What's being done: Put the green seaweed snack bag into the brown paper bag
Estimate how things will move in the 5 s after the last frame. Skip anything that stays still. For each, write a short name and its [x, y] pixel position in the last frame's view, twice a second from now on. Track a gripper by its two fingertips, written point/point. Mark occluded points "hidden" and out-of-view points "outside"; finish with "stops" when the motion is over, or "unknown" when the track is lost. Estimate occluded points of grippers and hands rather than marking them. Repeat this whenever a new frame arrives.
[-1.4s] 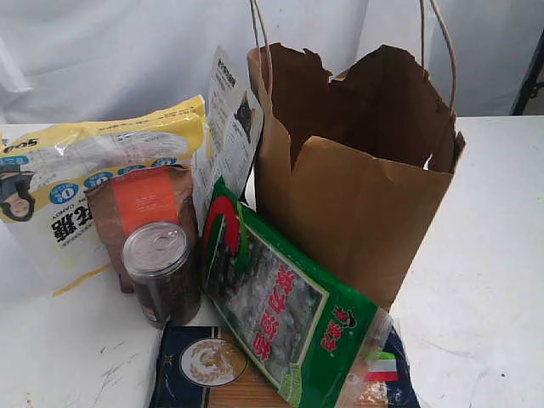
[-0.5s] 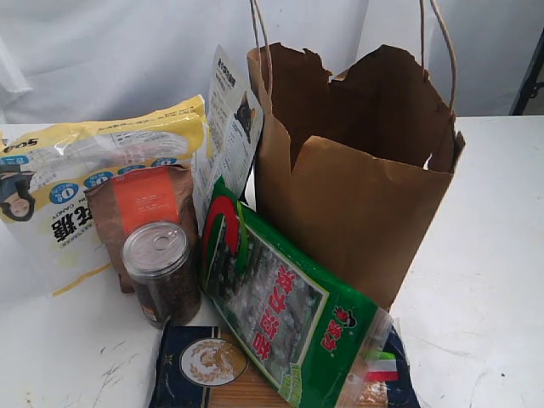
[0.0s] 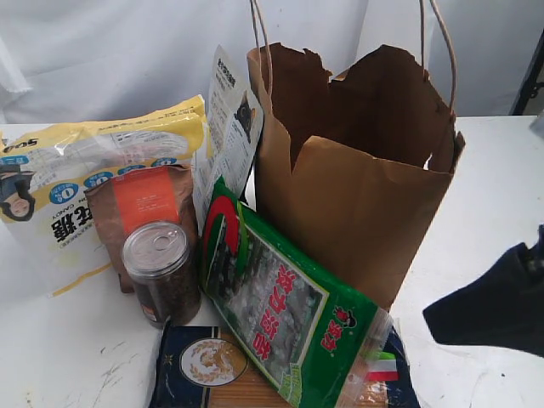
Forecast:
green seaweed snack bag: [287, 303] [280, 306] [273, 309] [282, 301] [301, 285] [321, 269] [319, 164] [245, 44] [228, 0] [350, 0] [366, 0]
black robot gripper: [424, 312]/[436, 340] [367, 325]/[378, 354] [310, 338]/[321, 368] [285, 305]/[294, 332] [280, 240]/[289, 263] [275, 176]/[283, 194] [252, 59]/[259, 80] outside outside outside outside

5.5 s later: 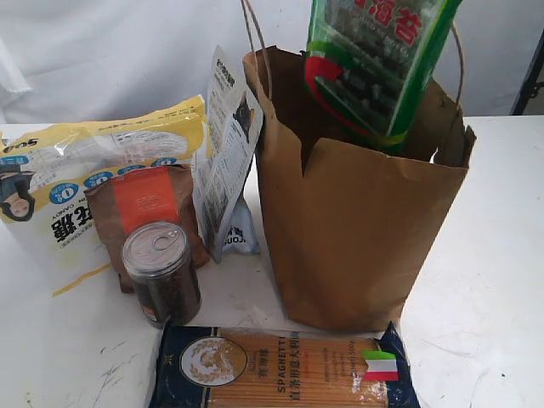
green seaweed snack bag: [385, 21] [347, 66] [324, 118] [300, 170] [296, 180] stops
black robot gripper: outside outside outside [464, 0]/[468, 12] [530, 132]/[533, 196] outside outside outside outside outside outside

